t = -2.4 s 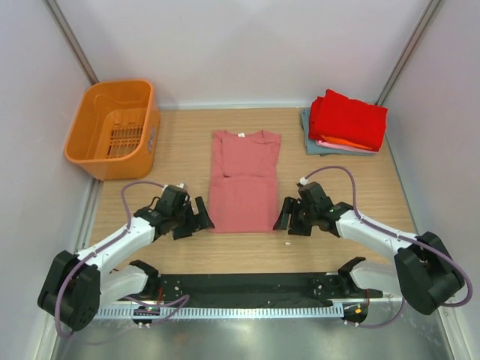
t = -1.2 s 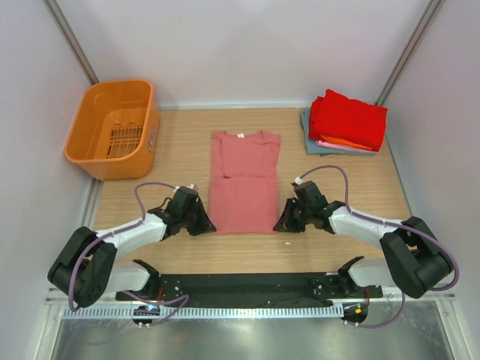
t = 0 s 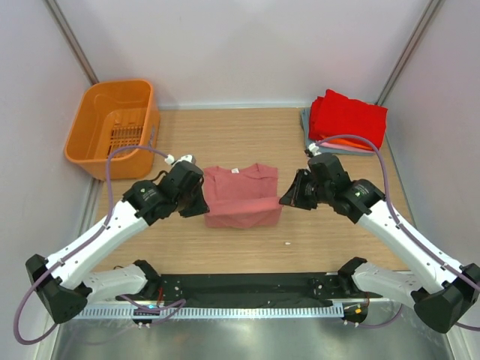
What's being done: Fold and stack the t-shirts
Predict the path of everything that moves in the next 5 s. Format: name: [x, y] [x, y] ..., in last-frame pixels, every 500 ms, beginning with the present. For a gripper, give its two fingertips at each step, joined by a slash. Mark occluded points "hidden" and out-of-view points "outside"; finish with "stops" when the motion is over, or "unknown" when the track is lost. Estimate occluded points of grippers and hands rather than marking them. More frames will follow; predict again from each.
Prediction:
salmon pink t-shirt: [242, 196] [244, 193] [245, 191] [245, 191] [243, 189] [241, 186] [231, 183] [228, 187] [226, 187] [223, 186] [221, 185]
robot's left gripper: [206, 208]/[207, 208] [205, 178]/[210, 176] [199, 164]/[217, 156] [199, 180]/[215, 173] [212, 175]/[222, 171] [219, 164]/[219, 164] [204, 171]/[204, 171] [175, 187]/[196, 180] [174, 193]/[193, 185] [173, 188]/[192, 179] [173, 182]/[191, 174]
robot's right gripper: [282, 201]/[282, 201] [281, 171]/[285, 172] [271, 140]/[294, 147] [278, 196]/[294, 203] [276, 197]/[292, 204] [277, 196]/[292, 202] [275, 196]/[291, 203] [262, 170]/[279, 177] [247, 154]/[262, 162] [236, 158]/[248, 163] [237, 159]/[248, 166]

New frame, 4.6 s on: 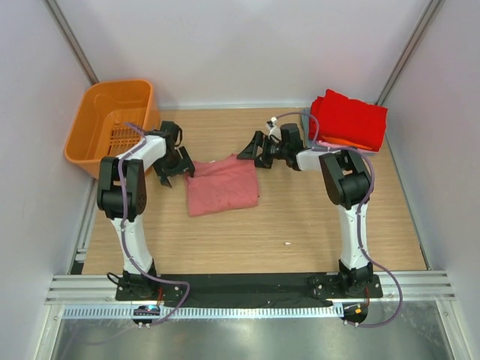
salmon pink t-shirt: [223, 185] [221, 185] [219, 185] [234, 175] [260, 154] [290, 127] [317, 103] [332, 101] [345, 108] [350, 111] [350, 115]
robot's left gripper: [172, 186]/[191, 177] [173, 181]/[191, 173] [173, 180]/[194, 171] [162, 169]/[187, 159] [163, 201]/[187, 193] [163, 200]/[187, 192] [164, 201]/[188, 193] [168, 202]/[192, 195] [169, 203]/[193, 196] stops
robot's right gripper: [238, 158]/[250, 165] [234, 162]/[245, 167] [235, 172]/[236, 173] [243, 166]/[244, 167] [259, 128]/[261, 128] [289, 91]/[290, 92] [320, 80]/[321, 81] [345, 72]/[346, 74] [354, 86]/[354, 87] [368, 89]/[368, 91] [368, 92]/[368, 95]

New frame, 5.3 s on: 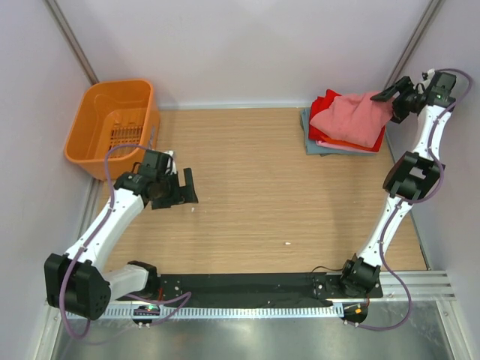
robot's right gripper: [372, 98]/[380, 113] [404, 91]/[425, 109] [335, 74]/[359, 84] [334, 94]/[358, 101] [339, 103]/[348, 105] [334, 95]/[335, 95] [323, 93]/[347, 92] [399, 67]/[408, 72] [354, 107]/[355, 109] [364, 95]/[366, 98] [372, 64]/[375, 69]

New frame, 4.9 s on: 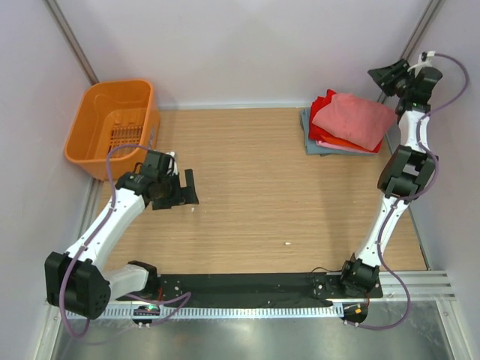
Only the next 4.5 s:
robot's left gripper: [172, 206]/[198, 201] [172, 206]/[198, 201] [172, 206]/[198, 202] [172, 206]/[197, 202] [170, 203]/[195, 198] [169, 202]/[195, 197] [146, 188]/[173, 184] [143, 193]/[170, 187] [155, 177]/[178, 176] [148, 180]/[172, 178]
robot's right gripper: [369, 72]/[374, 78] [348, 77]/[349, 77] [348, 92]/[348, 92] [362, 70]/[371, 79] [426, 45]/[454, 62] [361, 169]/[380, 188] [360, 174]/[381, 193] [352, 175]/[374, 192] [349, 178]/[370, 195] [348, 179]/[370, 196]

